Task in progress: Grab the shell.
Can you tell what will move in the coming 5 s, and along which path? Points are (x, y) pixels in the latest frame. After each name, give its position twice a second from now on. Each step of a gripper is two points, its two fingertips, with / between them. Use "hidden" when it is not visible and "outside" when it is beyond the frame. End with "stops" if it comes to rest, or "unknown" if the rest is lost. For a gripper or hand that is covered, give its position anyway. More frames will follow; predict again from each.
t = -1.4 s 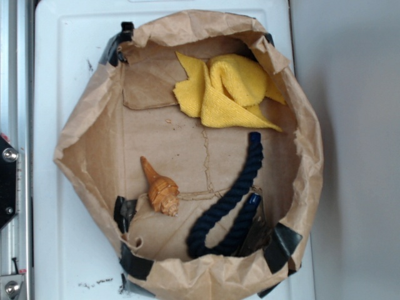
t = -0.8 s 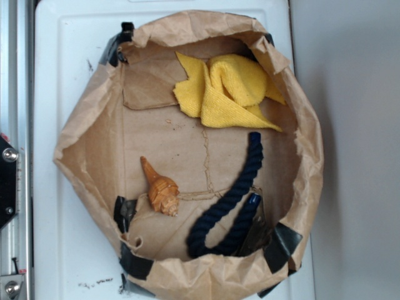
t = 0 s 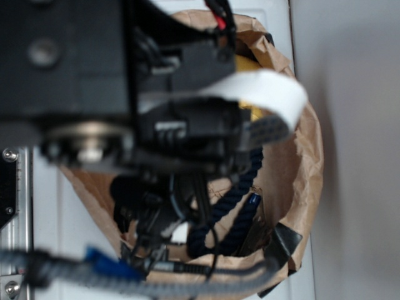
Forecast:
orange conch shell: hidden (162, 191) hidden hidden hidden hidden hidden hidden hidden hidden (207, 165)
black robot gripper: (166, 112)/(153, 194) (162, 126)/(152, 196) (157, 142)/(147, 205) (164, 150)/(154, 209) (171, 157)/(161, 214) (173, 160)/(163, 214) (174, 161)/(161, 211) (172, 170)/(163, 204) (173, 175)/(166, 201) (203, 164)/(194, 195) (230, 146)/(222, 183)

